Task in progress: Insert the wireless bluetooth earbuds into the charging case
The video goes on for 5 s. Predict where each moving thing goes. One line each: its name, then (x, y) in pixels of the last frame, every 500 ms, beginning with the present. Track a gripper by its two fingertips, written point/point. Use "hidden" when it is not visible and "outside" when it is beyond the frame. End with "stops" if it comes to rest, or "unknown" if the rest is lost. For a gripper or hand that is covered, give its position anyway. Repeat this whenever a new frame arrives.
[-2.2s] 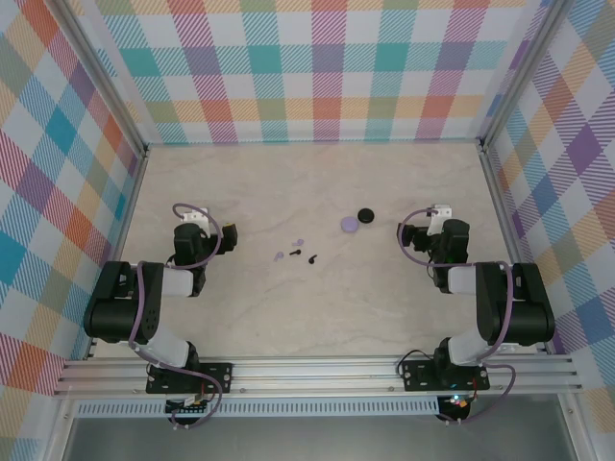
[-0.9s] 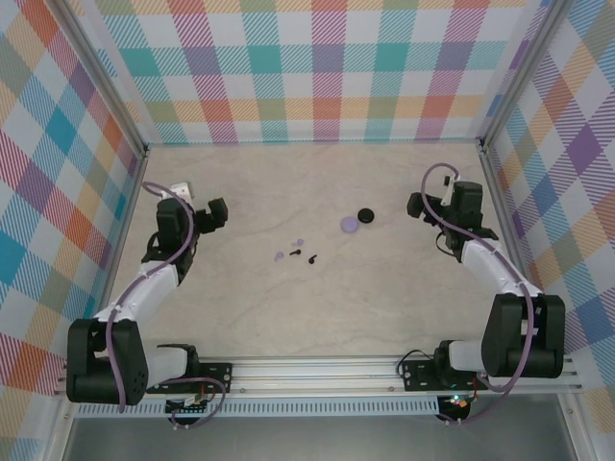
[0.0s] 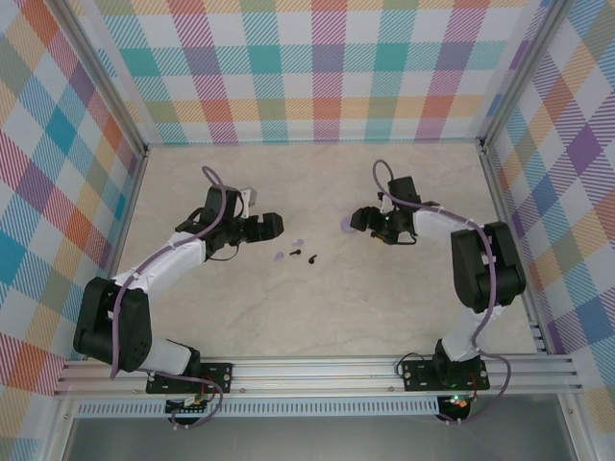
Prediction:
purple charging case: (349, 225) (349, 225) (340, 224) (331, 222) (327, 222) stops
robot's left gripper: (256, 230)/(280, 226) (272, 220)/(292, 216) (303, 211)/(317, 207) (306, 219)/(319, 216) (307, 218)/(319, 214) (315, 215)/(325, 212) (319, 220)/(326, 217) (314, 227)/(323, 224) (313, 221)/(323, 217) stops
robot's right gripper: (353, 226)/(371, 234) (350, 223)/(361, 228) (347, 220)/(356, 224) (331, 218)/(340, 221) (327, 217)/(339, 221) (333, 224)/(340, 227) (332, 225)/(339, 228) (331, 221)/(338, 224) (329, 220)/(336, 223) stops

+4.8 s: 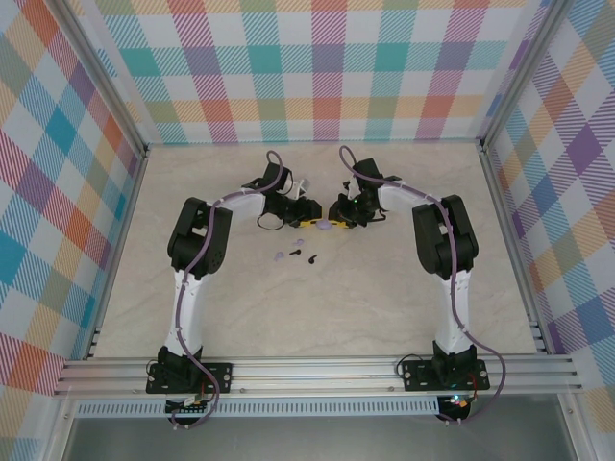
purple charging case: (324, 224) (324, 223) (324, 223) (324, 224) (323, 224) (324, 225) (324, 208) (326, 189) (334, 196) stops
robot's left gripper: (316, 222)/(324, 219) (317, 221)/(323, 217) (317, 221)/(325, 216) (317, 222)/(325, 218) (318, 222)/(325, 219) (319, 222)/(324, 220) (318, 207)/(322, 206) (320, 186)/(323, 187) (331, 194)/(333, 198) stops
robot's right gripper: (329, 221)/(333, 223) (329, 221)/(333, 223) (328, 221)/(333, 223) (328, 220)/(333, 223) (327, 220)/(331, 222) (328, 221)/(333, 223) (343, 205)/(350, 209) (340, 200)/(349, 198) (336, 201)/(340, 194) stops

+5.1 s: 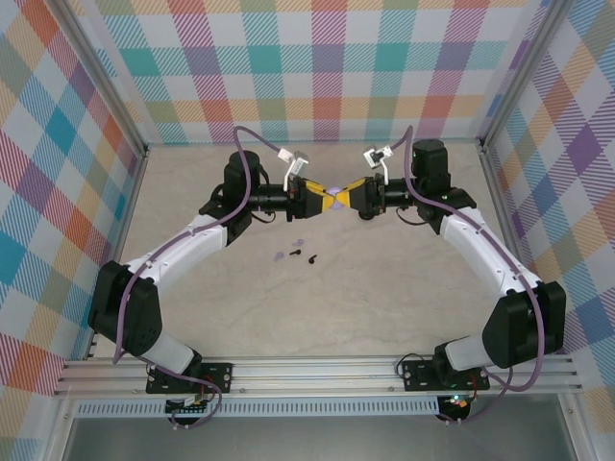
purple charging case: (334, 198) (334, 197) (334, 196) (334, 196) (334, 198) (331, 205) (331, 205) (331, 205) (323, 212) (310, 223) (301, 230)
robot's left gripper: (332, 196)/(334, 201) (335, 196)/(337, 201) (335, 195)/(337, 201) (336, 199)/(337, 203) (335, 202)/(336, 206) (332, 206)/(333, 212) (331, 207)/(333, 212) (332, 210)/(333, 216) (324, 219)/(326, 224) (309, 233)/(311, 238) (301, 234)/(303, 239)
robot's right gripper: (338, 197)/(339, 195) (337, 196)/(338, 194) (338, 195)/(339, 193) (337, 194)/(339, 192) (335, 200)/(338, 195) (333, 211)/(339, 202) (335, 206)/(344, 198) (338, 198)/(350, 191) (354, 195)/(372, 190) (342, 227)/(356, 226) (305, 235)/(317, 235)

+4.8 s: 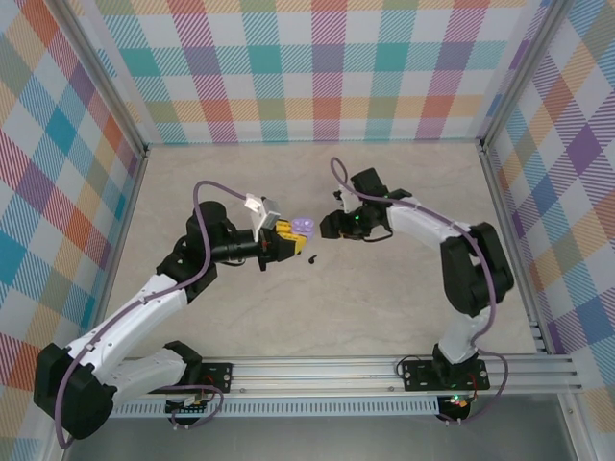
robot's right gripper: (321, 235)/(335, 235) (292, 236)/(305, 236) (293, 240)/(305, 240) (301, 241)/(310, 240) (312, 238)/(319, 237) (327, 231)/(336, 230) (328, 234)/(332, 234) (332, 237)/(335, 236) (332, 231)/(335, 231) (331, 229)/(336, 228) (323, 224)/(336, 225)

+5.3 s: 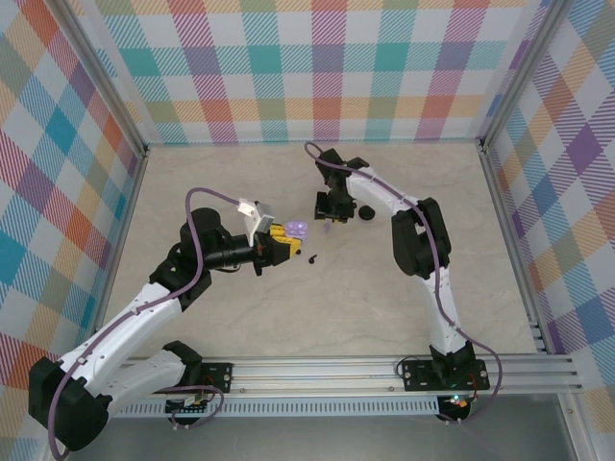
purple charging case: (297, 231) (297, 231) (297, 231) (296, 231) (295, 230) (295, 230) (296, 230) (295, 227) (301, 229) (305, 231) (311, 228)
purple earbud: (327, 227) (328, 227) (327, 229) (323, 230) (321, 231) (320, 232) (321, 234) (327, 235) (347, 231) (350, 227) hidden
robot's left gripper: (297, 237)/(299, 242) (297, 237)/(299, 242) (297, 237)/(299, 242) (296, 236)/(299, 242) (296, 236)/(298, 241) (296, 236)/(298, 241) (296, 236)/(298, 241) (296, 232)/(299, 236) (303, 234)/(307, 237) (306, 236)/(310, 238) (311, 232)/(315, 235)
robot's right gripper: (322, 219)/(333, 220) (323, 224)/(333, 226) (324, 226)/(332, 226) (315, 231)/(323, 229) (313, 232)/(324, 231) (314, 231)/(324, 231) (317, 231)/(323, 231) (325, 232)/(331, 232) (344, 228)/(350, 229) (347, 220)/(352, 221) (345, 211)/(350, 211)

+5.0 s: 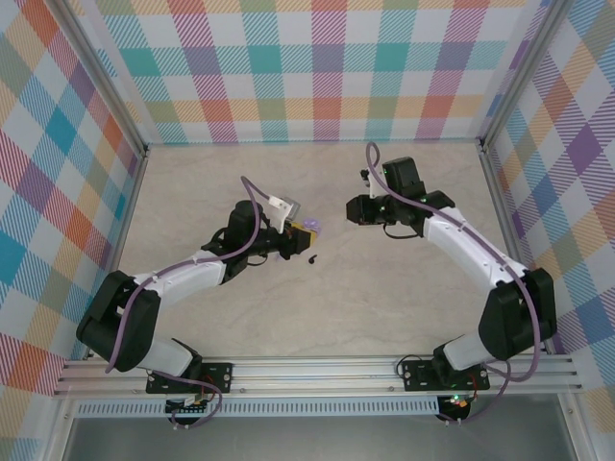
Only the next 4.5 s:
purple earbud: hidden (327, 217) (323, 219) (320, 220) (318, 221) (316, 220) hidden hidden (317, 223) (315, 222)
robot's right gripper: (345, 212)/(350, 212) (330, 211)/(335, 209) (324, 216)/(329, 214) (320, 215)/(324, 213) (317, 216)/(322, 214) (317, 218)/(322, 215) (312, 222)/(322, 216) (314, 221)/(327, 213) (320, 222)/(326, 219) (315, 222)/(321, 218)

